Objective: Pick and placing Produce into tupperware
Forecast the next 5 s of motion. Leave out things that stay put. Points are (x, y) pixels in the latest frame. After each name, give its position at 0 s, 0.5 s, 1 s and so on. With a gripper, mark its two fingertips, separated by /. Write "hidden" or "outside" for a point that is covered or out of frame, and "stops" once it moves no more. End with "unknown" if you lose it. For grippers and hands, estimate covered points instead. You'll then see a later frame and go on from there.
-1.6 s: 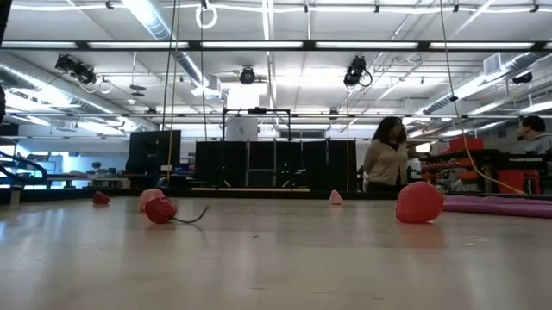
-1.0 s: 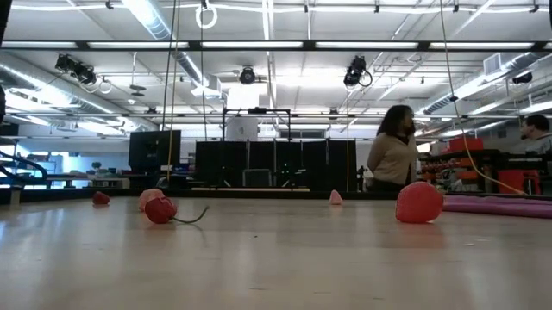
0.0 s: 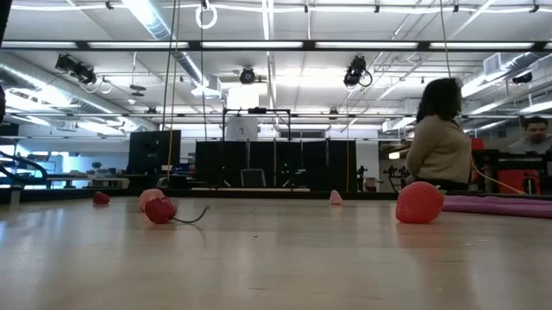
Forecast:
large red strawberry: (420, 202) (420, 202) (420, 202) (417, 202) (417, 202) (417, 202) (411, 200) (410, 177) (422, 146) hidden hidden
robot's right gripper: outside outside/(541, 95) (458, 187)/(433, 178) (435, 192)/(410, 179) (441, 195)/(416, 184) (440, 195)/(422, 188) (436, 196)/(435, 195) (424, 181)/(424, 181) (509, 84)/(509, 84) outside outside

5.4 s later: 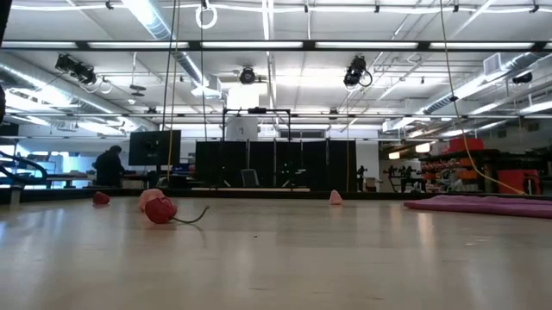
blue tupperware container: hidden hidden hidden (528, 184) (493, 184) (485, 184) stops
robot's left gripper: outside outside outside outside outside outside (244, 2)/outside (166, 5)/outside (98, 145)/(90, 146) (116, 166)/(118, 168) (99, 179)/(98, 185)
robot's right gripper: outside outside outside (515, 178)/(515, 178) (391, 147)/(391, 148) (348, 95)/(347, 97) (337, 87)/(338, 91) (368, 100)/(368, 105) (364, 100)/(364, 104) (357, 104)/(358, 106) (358, 104)/(358, 106)

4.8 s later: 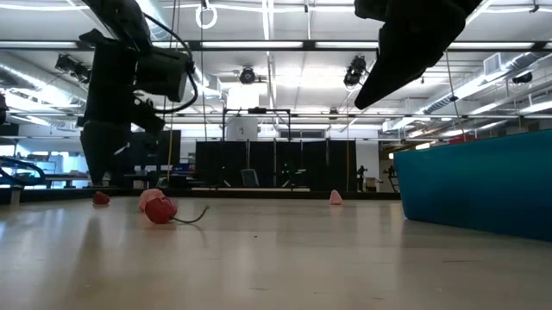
dark red strawberry: (101, 198) (101, 198) (101, 198) (101, 198) (109, 196) (130, 193) (304, 37) (413, 41) (506, 134) hidden hidden
robot's left gripper: (96, 178)/(97, 183) (99, 180)/(98, 185) (104, 182)/(105, 187) (95, 195)/(95, 201) (97, 201)/(97, 204) (121, 201)/(121, 201) (304, 51)/(304, 51) (414, 63)/(414, 62) (503, 156)/(505, 156) (496, 148)/(514, 146) (379, 128)/(386, 133)
robot's right gripper: (358, 104)/(358, 106) (358, 104)/(358, 106) (358, 104)/(358, 106) (358, 104)/(358, 106) (358, 104)/(358, 106) (356, 83)/(357, 84) (387, 17)/(389, 27) (387, 23)/(388, 31) (383, 41)/(385, 47) (383, 48)/(385, 53) (382, 46)/(385, 52)

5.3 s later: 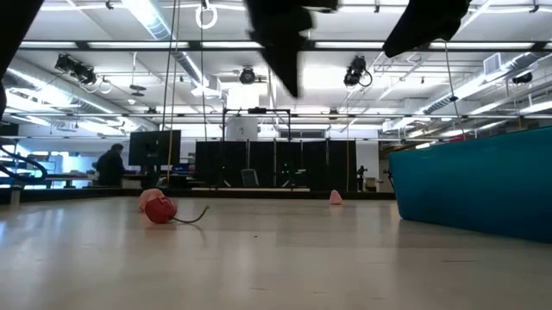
robot's left gripper: (295, 96)/(297, 99) (163, 67)/(160, 66) outside outside outside outside outside outside outside outside outside

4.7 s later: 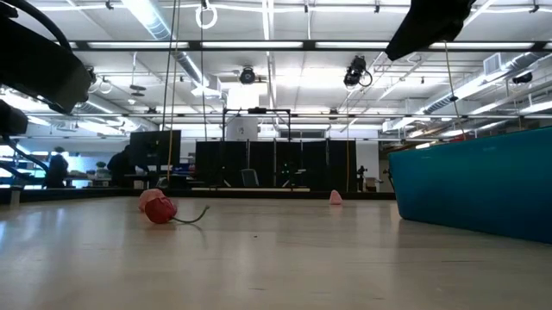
light red strawberry: hidden (7, 198) (188, 127) (390, 63) (461, 114) hidden hidden hidden hidden hidden hidden
robot's left gripper: outside outside (224, 135)/(223, 128) (389, 74)/(394, 67) (471, 144)/(482, 141) (486, 130)/(511, 128) (411, 77)/(429, 65) (299, 26)/(307, 19) (205, 67)/(208, 68) (196, 28)/(198, 27) (143, 9)/(145, 5)
robot's right gripper: (388, 53)/(390, 58) (388, 53)/(390, 58) (386, 53)/(389, 57) (386, 54)/(389, 54) (383, 50)/(388, 49) (383, 50)/(387, 49) (383, 50)/(387, 49) (385, 54)/(389, 55) (380, 76)/(383, 79) (378, 121)/(381, 124) (362, 123)/(365, 128)

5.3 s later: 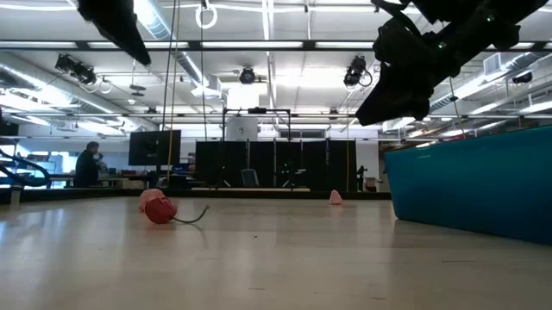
robot's left gripper: (150, 63)/(149, 60) (196, 90)/(198, 87) (204, 85)/(207, 82) stops
robot's right gripper: (356, 115)/(359, 122) (352, 123)/(358, 129) (341, 165)/(349, 168) (325, 173)/(335, 175) (327, 184)/(341, 185) (331, 197)/(345, 196) (333, 198)/(341, 198) (338, 197)/(338, 197) (332, 196)/(342, 196) (323, 190)/(335, 191) (323, 191)/(335, 191)

